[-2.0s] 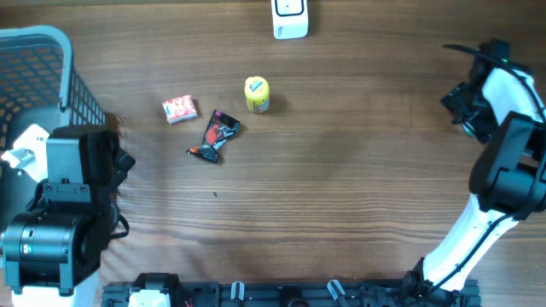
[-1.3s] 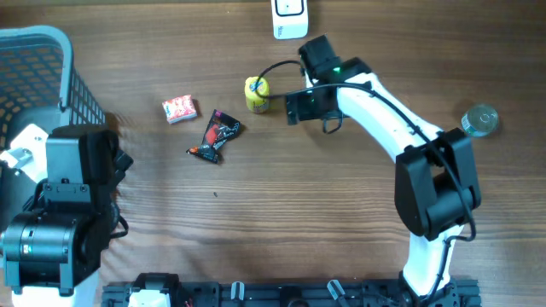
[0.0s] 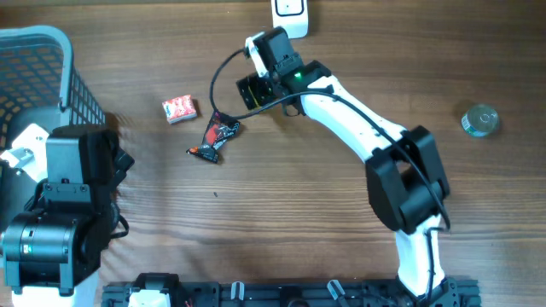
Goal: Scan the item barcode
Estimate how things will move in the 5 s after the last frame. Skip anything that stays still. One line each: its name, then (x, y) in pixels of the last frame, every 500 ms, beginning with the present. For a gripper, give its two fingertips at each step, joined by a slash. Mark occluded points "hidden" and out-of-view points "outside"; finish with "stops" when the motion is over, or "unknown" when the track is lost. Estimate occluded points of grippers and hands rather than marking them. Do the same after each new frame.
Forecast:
robot's right gripper: (244, 91)/(276, 72) (239, 114)/(261, 92) (244, 108)/(257, 94) (261, 119)/(273, 92) (268, 123)/(281, 96) (255, 108)/(291, 88) (236, 72)/(267, 98) (245, 70)/(272, 98) (247, 66)/(277, 91) (240, 64)/(274, 84) (239, 90)/(266, 104)

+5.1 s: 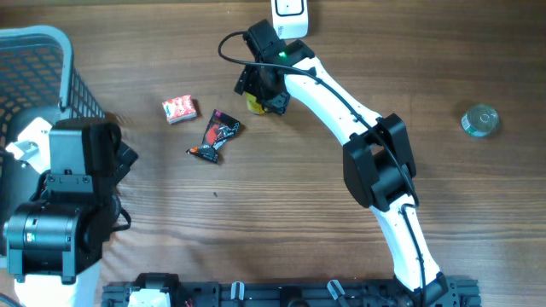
yellow bottle: (257, 98) (264, 101) (272, 105) (281, 109) (286, 117) (283, 130) (280, 143) (273, 143) (260, 123) (271, 75) hidden
robot's right gripper: (242, 93)/(269, 107) (256, 105)/(277, 112) (256, 104)/(289, 111) (274, 106)/(297, 109) (279, 116)/(301, 119) (274, 129)/(293, 131) (270, 153)/(290, 155) (266, 152)/(286, 154) (255, 135)/(273, 136) (261, 83)/(279, 80) (286, 21)/(305, 16)

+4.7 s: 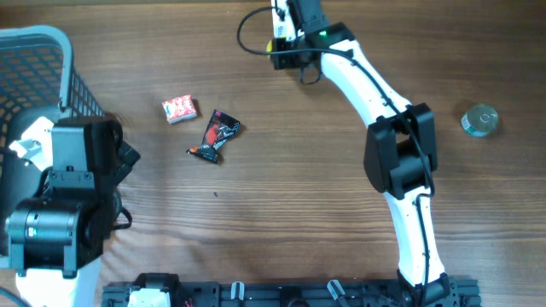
yellow bottle: (282, 48) hidden hidden hidden hidden hidden (493, 72) hidden (526, 104) stops
round tin can: (479, 120) (479, 120) (479, 120) (479, 120) (479, 120) (479, 120) (478, 122) (471, 128) stops
robot's left gripper: (64, 186)/(107, 143) (71, 178)/(114, 138) (71, 176)/(114, 136) (71, 175)/(113, 135) (71, 178)/(114, 138) (106, 150)/(152, 117) (210, 124)/(258, 114) (229, 121)/(274, 119) (216, 112)/(260, 117) (179, 139)/(220, 144) (192, 143)/(229, 150)
robot's right gripper: (274, 54)/(293, 52) outside outside outside (290, 10)/(310, 5) (383, 27)/(408, 27) (498, 76)/(521, 90) (485, 110)/(517, 135) (540, 53)/outside (510, 43)/(543, 80) (500, 40)/(532, 76)

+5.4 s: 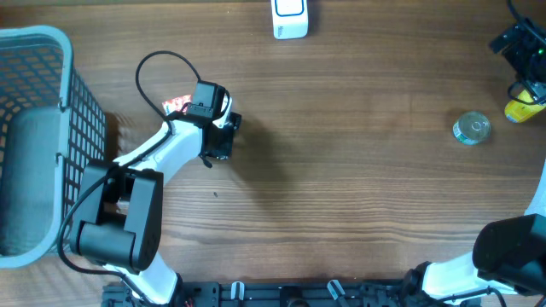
black and red packet: (218, 136) (242, 130) (266, 123) (289, 117) (288, 91) (289, 74) (277, 54) (255, 33) (250, 23) (249, 19) hidden
robot's left gripper: (208, 140)/(225, 144) (210, 156)/(211, 156) (257, 158)/(258, 158) (291, 134)/(291, 134) (294, 109)/(294, 109) (301, 96)/(301, 96) (278, 69)/(278, 69) (257, 47)/(257, 47) (248, 20)/(248, 20) (250, 38)/(250, 38) (248, 6)/(248, 6)
robot's right gripper: (499, 39)/(530, 75) (443, 34)/(482, 59) (402, 58)/(439, 76) (394, 66)/(431, 82) (379, 68)/(417, 81) stops

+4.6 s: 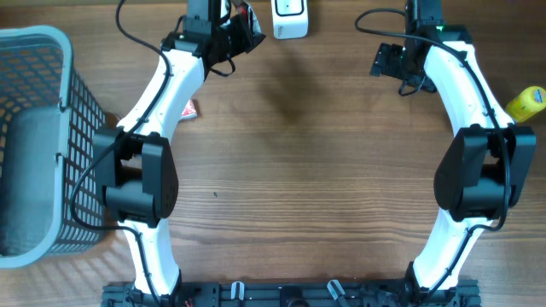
robot's left gripper: (250, 34)/(250, 34) outside (268, 17)/(268, 17) (267, 17)/(267, 17) outside (271, 3)/(271, 3) (268, 28)/(268, 28) (277, 29)/(277, 29) (271, 37)/(272, 37) (272, 42)/(272, 42) (291, 23)/(291, 23)
robot's right gripper: (379, 70)/(417, 82) (379, 71)/(417, 83) (379, 71)/(417, 83) (379, 70)/(417, 83) (379, 71)/(417, 84) (378, 71)/(416, 85) (378, 72)/(415, 86) (378, 70)/(415, 85) (377, 73)/(414, 88) (376, 79)/(412, 97) (376, 80)/(412, 97)

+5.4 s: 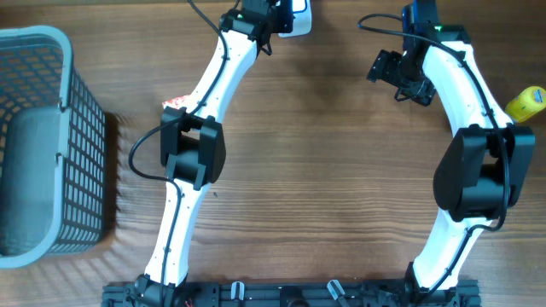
black and red packet: hidden hidden hidden (338, 97) (361, 130) (359, 135) (357, 138) (357, 138) (360, 137) (384, 130) (472, 131)
robot's left gripper: (283, 10)/(283, 10) (285, 28)/(285, 28) (297, 46)/(297, 46) (332, 101)/(332, 101) (348, 135)/(362, 142) (298, 66)/(339, 81) (94, 27)/(162, 28) (95, 27)/(162, 28) (96, 30)/(162, 31) (100, 31)/(165, 32) (91, 59)/(160, 62)
robot's right gripper: (376, 80)/(412, 97) (376, 80)/(412, 97) (384, 80)/(421, 97) (451, 59)/(488, 88) (448, 63)/(485, 91) (441, 65)/(477, 94) (338, 107)/(359, 142) (339, 126)/(353, 155) (348, 136)/(355, 150) (379, 129)/(384, 138) (462, 130)/(467, 140)

